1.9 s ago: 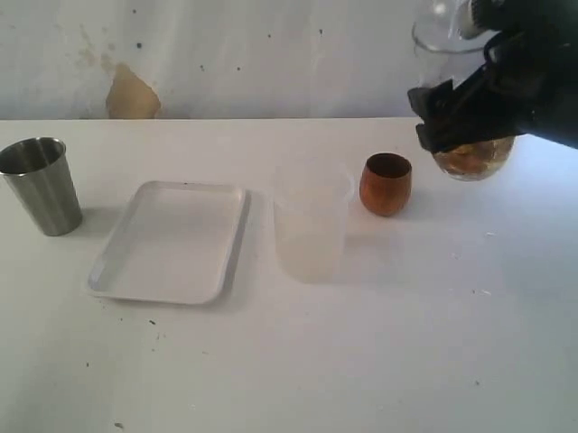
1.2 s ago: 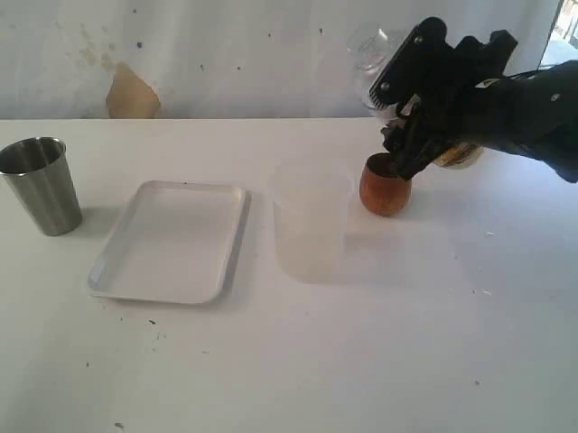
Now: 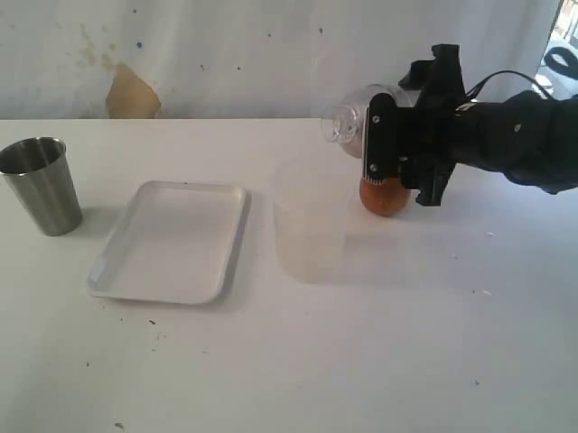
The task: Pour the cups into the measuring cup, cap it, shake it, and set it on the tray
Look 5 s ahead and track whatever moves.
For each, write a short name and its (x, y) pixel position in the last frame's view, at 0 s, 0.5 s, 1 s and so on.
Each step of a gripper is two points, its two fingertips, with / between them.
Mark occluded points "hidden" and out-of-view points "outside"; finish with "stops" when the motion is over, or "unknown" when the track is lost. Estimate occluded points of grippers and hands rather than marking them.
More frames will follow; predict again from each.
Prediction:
clear measuring shaker: (405, 122) (407, 117) (410, 111) (404, 113) (401, 105) (400, 102) (399, 95) (396, 85) (396, 77) (397, 67) (399, 63)
robot's right gripper: (400, 155)/(406, 86) (403, 150)/(404, 82) (408, 137)/(407, 68) (404, 146)/(398, 81) (401, 133)/(386, 70) (403, 130)/(382, 70) (404, 118)/(382, 58) (399, 109)/(378, 50) (398, 99)/(377, 41) (399, 88)/(377, 29) (408, 84)/(385, 28)

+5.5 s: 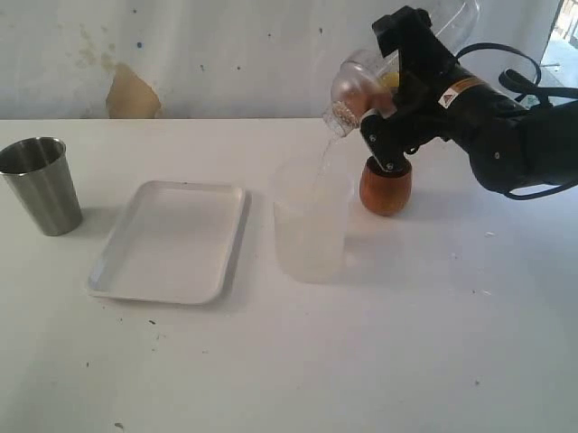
clear measuring shaker: (402, 61) (402, 61) (402, 61) (395, 64) (383, 66) (376, 60) (367, 71) (353, 81) (341, 82) (328, 83) (323, 84)
robot's right gripper: (406, 80)/(382, 24) (402, 82)/(387, 21) (401, 81)/(388, 19) (399, 80)/(371, 27) (387, 80)/(352, 35) (382, 67)/(347, 23) (376, 67)/(339, 26) (371, 95)/(327, 63) (353, 91)/(307, 68) (338, 86)/(291, 72) (334, 87)/(287, 76)

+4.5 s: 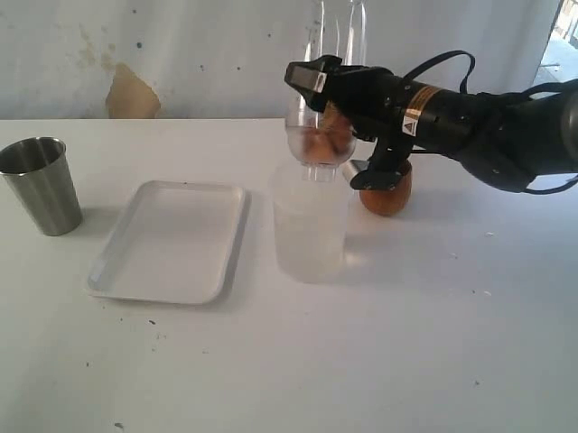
clear measuring shaker: (328, 83) (323, 84) (319, 82) (315, 81) (313, 81) (318, 87) (332, 82) (406, 66) (432, 53) (419, 43) (369, 46)
robot's right gripper: (338, 86)/(291, 71) (335, 88)/(288, 76) (327, 77)/(282, 66) (322, 79)/(277, 71) (322, 79)/(277, 71) (328, 88)/(281, 78) (330, 101)/(289, 73) (409, 70)/(465, 19) (394, 98)/(453, 59) (383, 49)/(453, 36) (357, 24)/(415, 48)

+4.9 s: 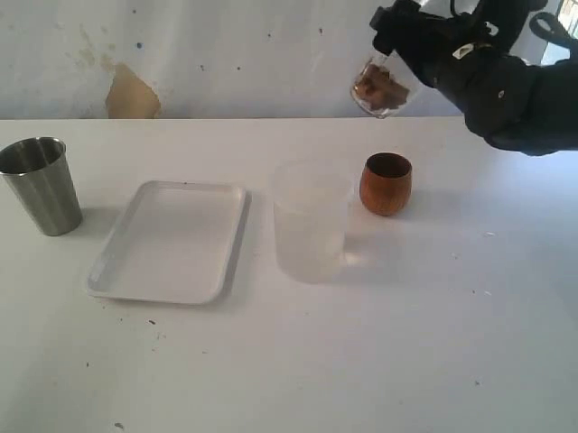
clear measuring shaker: (418, 34) (235, 78) (142, 142) (135, 185) (139, 196) (141, 201) stops
robot's right gripper: (386, 19)/(442, 51) (170, 57)/(237, 59) (88, 171)/(152, 140) (105, 214)/(161, 179) (102, 213)/(157, 175) (90, 208)/(159, 168) (73, 166)/(145, 119) (72, 4)/outside outside outside outside

